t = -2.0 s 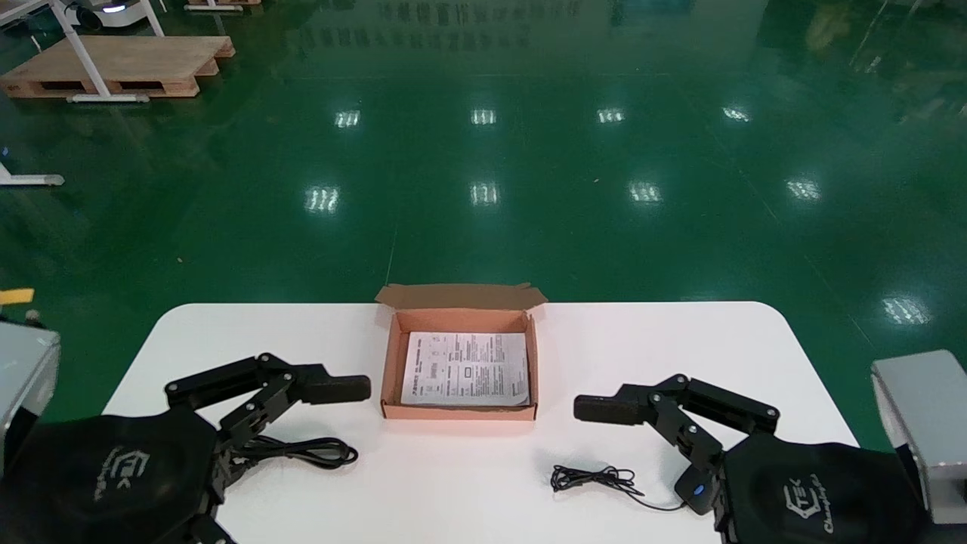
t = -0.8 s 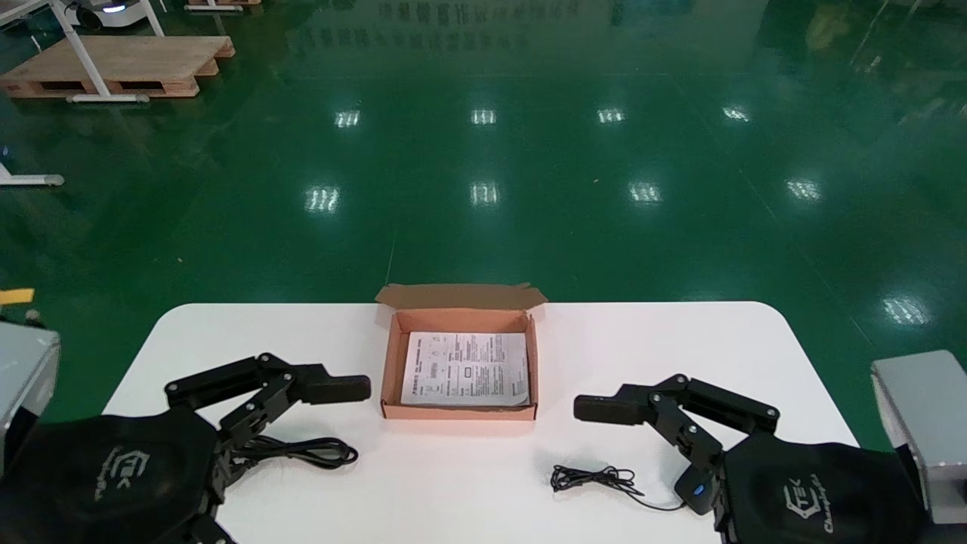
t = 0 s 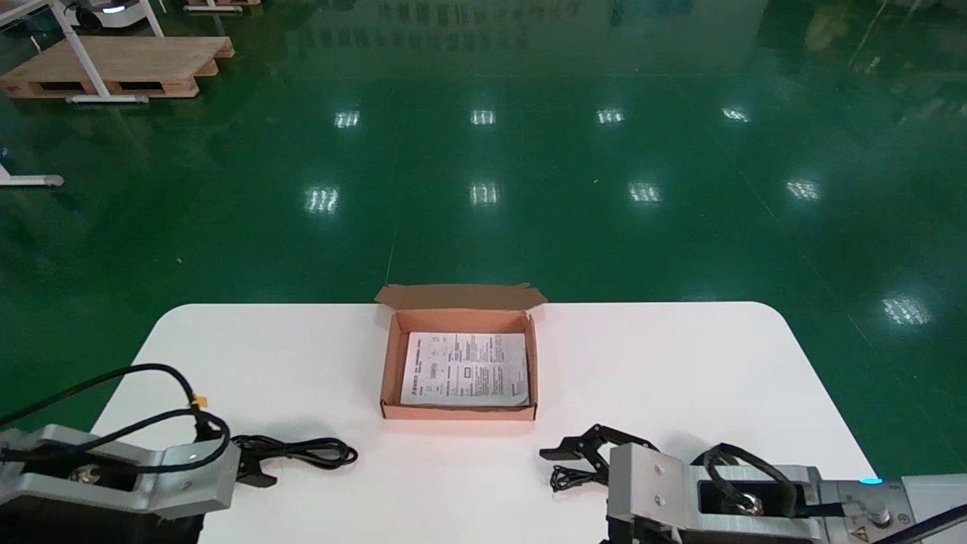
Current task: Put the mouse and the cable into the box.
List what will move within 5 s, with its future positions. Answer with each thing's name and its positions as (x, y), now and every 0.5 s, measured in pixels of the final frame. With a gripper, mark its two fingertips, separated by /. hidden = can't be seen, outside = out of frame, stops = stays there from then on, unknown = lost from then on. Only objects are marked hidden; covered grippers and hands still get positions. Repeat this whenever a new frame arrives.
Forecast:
robot's left gripper: outside/(267, 502) (267, 521)/(283, 448) (279, 490)/(292, 427) (287, 488)/(298, 427) (287, 488)/(299, 426) (287, 488)/(299, 426) (280, 489)/(294, 428) (282, 465)/(299, 409) (288, 470)/(304, 413) (289, 470)/(305, 415) (292, 463)/(304, 420)
robot's right gripper: outside/(549, 469) outside/(546, 468) outside/(562, 474) (567, 525)/(573, 460) (577, 508)/(585, 448) (588, 504)/(596, 445) (595, 504)/(603, 446) (595, 504)/(603, 446) stops

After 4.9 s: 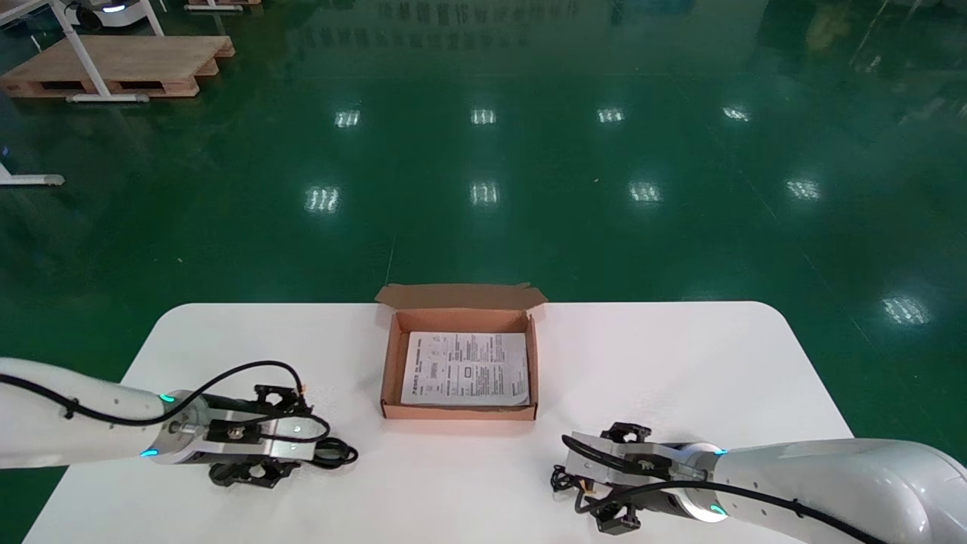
black power cable: (289, 453) (292, 448) (308, 411) (340, 327) (422, 282) (479, 298) (479, 330) (464, 350) (455, 357) (462, 366) (468, 375)
black wired mouse: hidden hidden hidden (697, 428) (682, 335) (647, 297) (628, 327) (665, 330) (703, 313) (650, 312) (598, 311)
robot's left gripper: (291, 465)/(304, 419) (297, 454)/(304, 430) (300, 446)/(302, 437) (328, 367)/(329, 360) (444, 283)/(444, 276) (467, 293)/(467, 286) (473, 339)/(476, 333) (465, 342)/(467, 336) (455, 347)/(457, 340) (449, 345)/(454, 328) (316, 259)/(315, 221)
robot's right gripper: (594, 498)/(600, 450) (593, 486)/(597, 461) (593, 477)/(595, 469) (612, 400)/(614, 396) (667, 249)/(670, 245) (672, 237)/(675, 233) (672, 237)/(675, 233) (672, 237)/(675, 233) (672, 237)/(675, 233) (671, 237)/(674, 233) (605, 239)/(607, 234)

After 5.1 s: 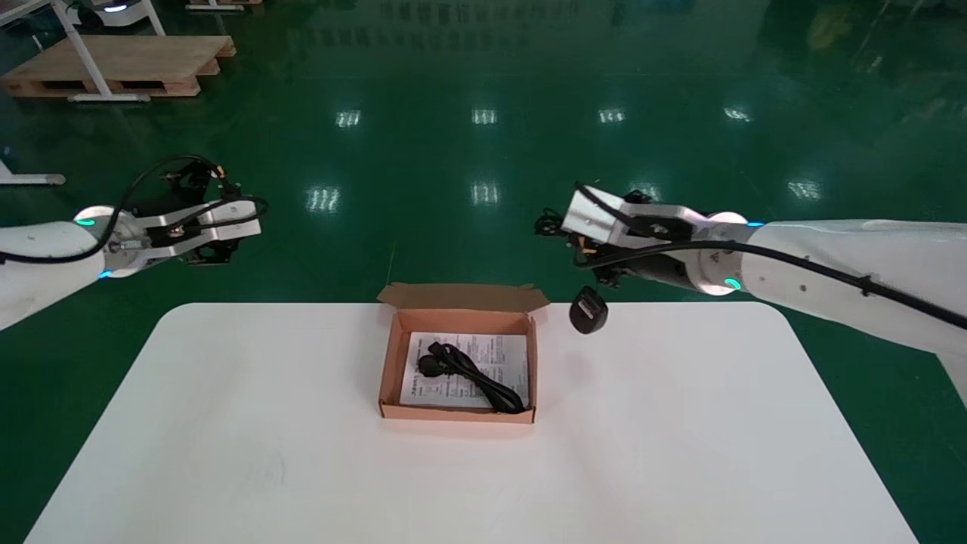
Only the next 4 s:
black wired mouse: (588, 311) (469, 349) (437, 378) (454, 390) stops
robot's left gripper: (288, 248)/(284, 206) (261, 245)/(253, 192) (260, 246)/(252, 193) (259, 247)/(251, 193) (260, 248)/(252, 194) (296, 296)/(280, 243) (350, 347)/(327, 294) (385, 383)/(360, 321) (377, 466)/(366, 366)
robot's right gripper: (580, 240)/(582, 235) (449, 270)/(450, 264) (409, 323)/(409, 318) (448, 340)/(449, 335) (446, 343)/(447, 329) (459, 400)/(467, 364) (466, 460)/(487, 402) (484, 489)/(509, 415) (543, 530)/(559, 419)

